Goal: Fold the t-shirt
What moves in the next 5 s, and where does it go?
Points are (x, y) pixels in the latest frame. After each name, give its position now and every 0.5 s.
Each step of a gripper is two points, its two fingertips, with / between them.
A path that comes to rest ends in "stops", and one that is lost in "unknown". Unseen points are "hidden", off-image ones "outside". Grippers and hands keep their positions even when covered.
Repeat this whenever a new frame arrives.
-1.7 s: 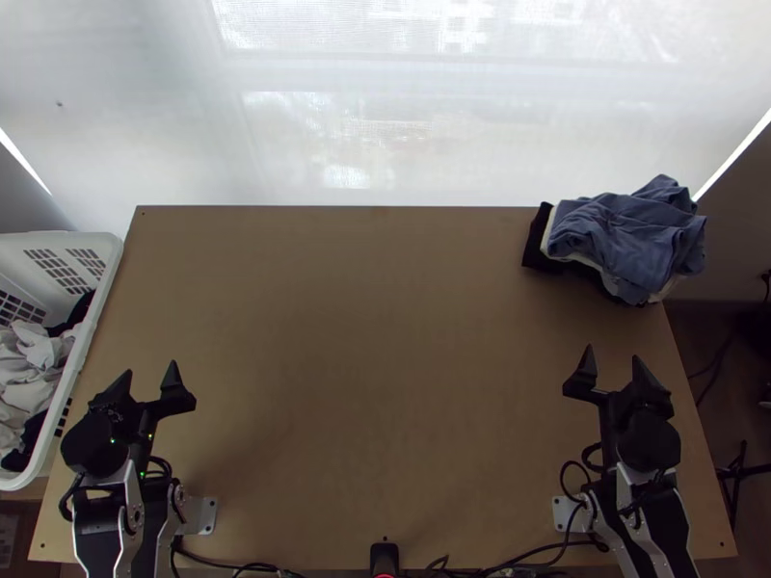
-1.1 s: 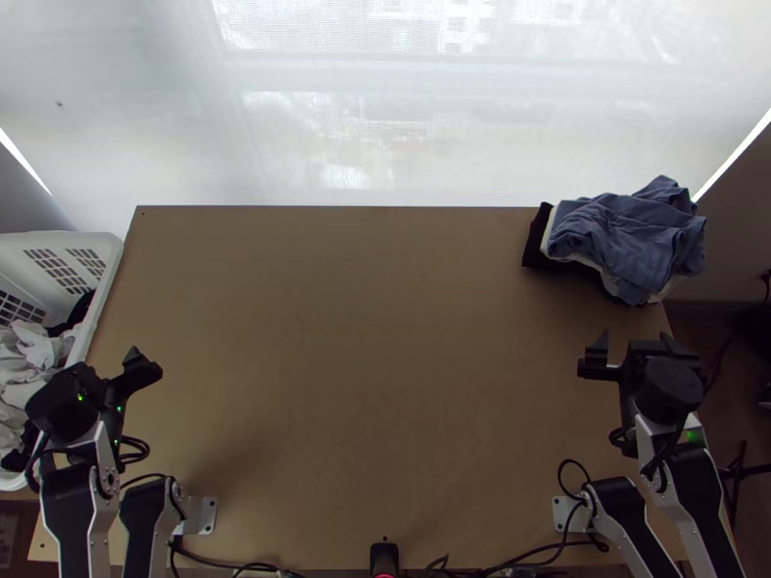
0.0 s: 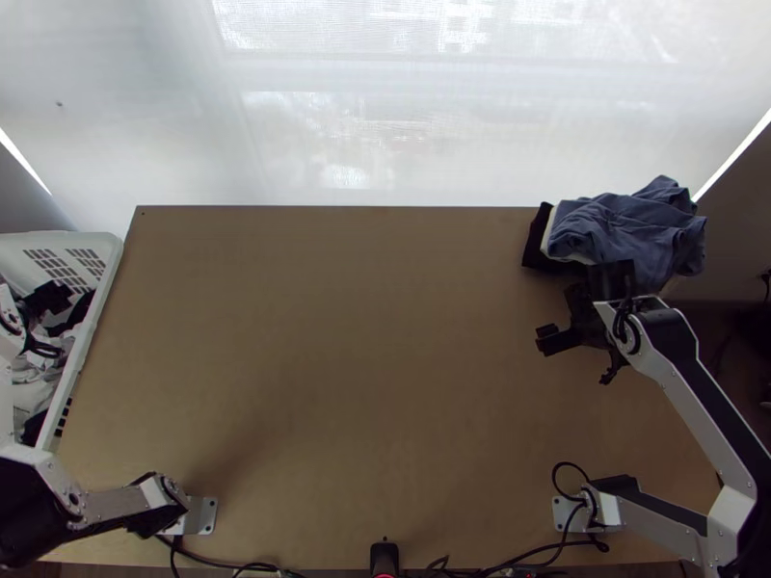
light gray t-shirt: (27, 359) (27, 359) (27, 359) (27, 359) (29, 359) (27, 349) (31, 308) (48, 249) (142, 226) (227, 267) (265, 319)
robot's left gripper: (5, 324)/(52, 299) outside/(35, 315) (23, 348)/(55, 327) (43, 339)/(54, 332) (44, 334)/(44, 334) outside outside outside outside (437, 183)/(437, 183) (527, 308)/(530, 311)
robot's right gripper: (543, 333)/(587, 317) (557, 315)/(602, 296) (571, 306)/(620, 286) (571, 313)/(619, 294) (572, 315)/(621, 296) (572, 312)/(622, 294) (576, 303)/(628, 285) (584, 311)/(637, 296) (597, 316)/(653, 303) (609, 316)/(666, 306) (611, 317)/(669, 309)

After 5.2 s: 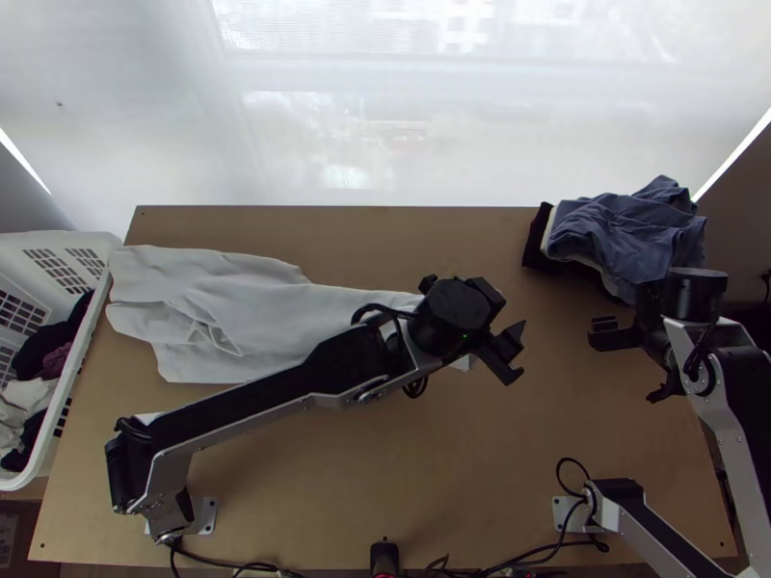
light gray t-shirt: (265, 320) (263, 320) (263, 320) (263, 320) (263, 320) (263, 318) (263, 315) (263, 312) (311, 301) (363, 284) (401, 298)
robot's left gripper: (498, 290)/(529, 321) (377, 228)/(420, 266) (244, 198)/(297, 222) (87, 289)/(146, 286) (101, 350)/(154, 342) (111, 356)/(161, 348) (116, 356)/(166, 348) (122, 349)/(171, 341) (125, 342)/(175, 335) (126, 340)/(175, 334) (143, 335)/(191, 333)
robot's right gripper: (602, 317)/(658, 308) (560, 301)/(612, 287) (468, 294)/(509, 267) (329, 356)/(355, 314) (318, 401)/(336, 360) (331, 385)/(348, 352) (345, 365)/(346, 362) (343, 315)/(343, 314) (361, 247)/(361, 246) (395, 171)/(395, 171) (476, 174)/(476, 173)

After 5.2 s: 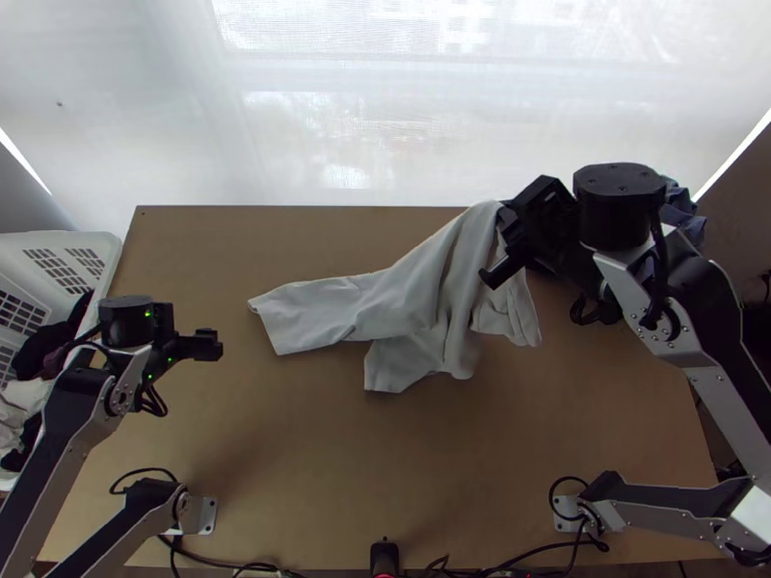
light gray t-shirt: (417, 303) (413, 316) (414, 319) (414, 319) (414, 319) (414, 319) (415, 319) (416, 319) (417, 318) (399, 300) (377, 292)
robot's left gripper: (164, 329)/(211, 332) (217, 324)/(257, 336) (249, 326)/(285, 340) (276, 339)/(292, 346) (285, 325)/(285, 325) (264, 319)/(274, 322) (255, 329)/(272, 330) (284, 328)/(287, 328) (280, 294)/(280, 294) (224, 195)/(224, 195) (204, 181)/(204, 181)
robot's right gripper: (493, 201)/(493, 200) (515, 256)/(516, 255) (506, 283)/(549, 254) (508, 285)/(552, 255) (507, 280)/(552, 249) (507, 282)/(552, 251) (504, 284)/(549, 252) (505, 289)/(548, 256) (502, 294)/(545, 260) (481, 314)/(519, 275) (405, 390)/(422, 342)

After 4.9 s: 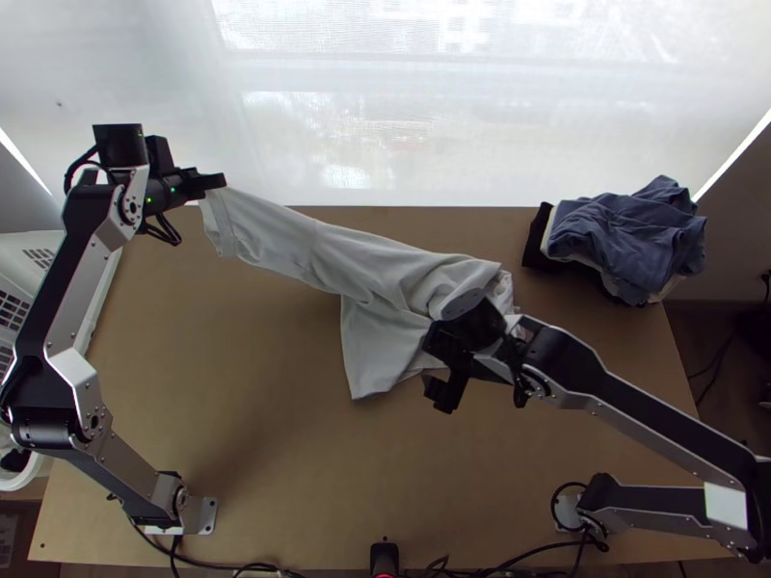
light gray t-shirt: (377, 291) (378, 293) (377, 292) (368, 288) (330, 270) (292, 252) (290, 227) (299, 176) (289, 183) (274, 204) (258, 226)
robot's left gripper: (205, 179)/(205, 179) (200, 194)/(200, 194) (198, 196)/(198, 196) (196, 188)/(196, 188) (181, 146)/(181, 146) (114, 121)/(114, 121) outside outside outside outside outside
robot's right gripper: (421, 376)/(441, 329) (364, 420)/(376, 373) (358, 408)/(371, 368) (370, 379)/(371, 375) (326, 349)/(326, 348) (359, 250)/(360, 249) (464, 140)/(465, 139) (574, 51)/(577, 50) outside (543, 74)/(545, 73) (443, 120)/(444, 119)

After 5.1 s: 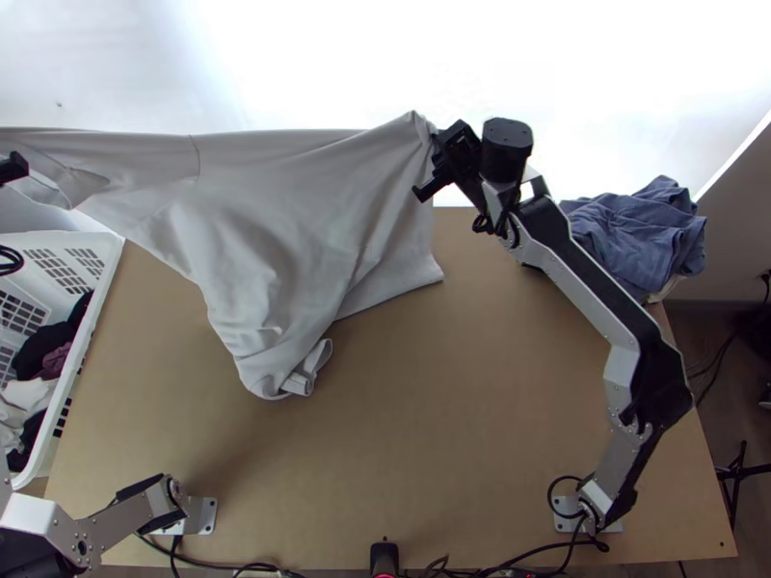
light gray t-shirt: (255, 230) (262, 280) (269, 289) (273, 291) (273, 291) (284, 290) (310, 285) (358, 288) (393, 281) (388, 269) (362, 276)
robot's left gripper: outside (52, 199)/(52, 199) (83, 229)/(83, 229) (95, 245)/(95, 245) (98, 245)/(98, 245) (97, 255)/(97, 255) (121, 293)/(121, 293) (189, 351)/(189, 351) (156, 309)/(156, 309) (101, 262)/(101, 262) (110, 275)/(110, 275)
robot's right gripper: (431, 132)/(432, 131) (393, 229)/(423, 202) (358, 324)/(382, 286) (325, 359)/(342, 321) (315, 351)/(320, 339) (340, 321)/(340, 321) (430, 284)/(430, 284) (523, 258)/(523, 258) (606, 177)/(606, 177) (650, 114)/(650, 114) (543, 138)/(543, 138)

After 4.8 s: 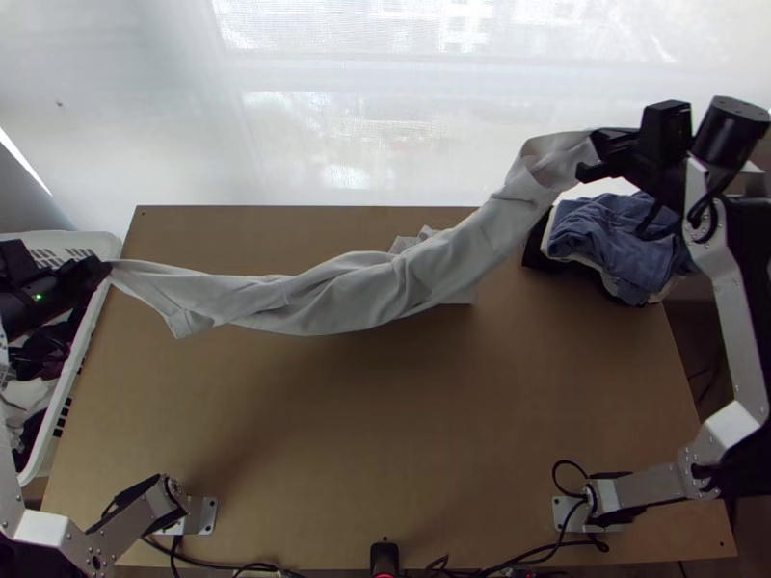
light gray t-shirt: (375, 270) (343, 285) (352, 287) (352, 287) (352, 288) (352, 288) (352, 287) (341, 276) (316, 266) (275, 264) (251, 263)
robot's left gripper: (111, 267)/(111, 267) (119, 295)/(119, 295) (141, 309)/(141, 309) (147, 305)/(147, 305) (153, 310)/(153, 310) (154, 314)/(154, 314) (154, 313)/(154, 313) (138, 289)/(138, 289) (63, 235)/(63, 235) outside outside
robot's right gripper: (588, 127)/(588, 127) (480, 170)/(491, 166) (431, 241)/(465, 216) (387, 345)/(404, 309) (380, 340)/(396, 308) (376, 320)/(392, 290) (382, 299)/(383, 299) (395, 257)/(396, 256) (431, 179)/(432, 178) (414, 147)/(415, 146) (323, 160)/(324, 158)

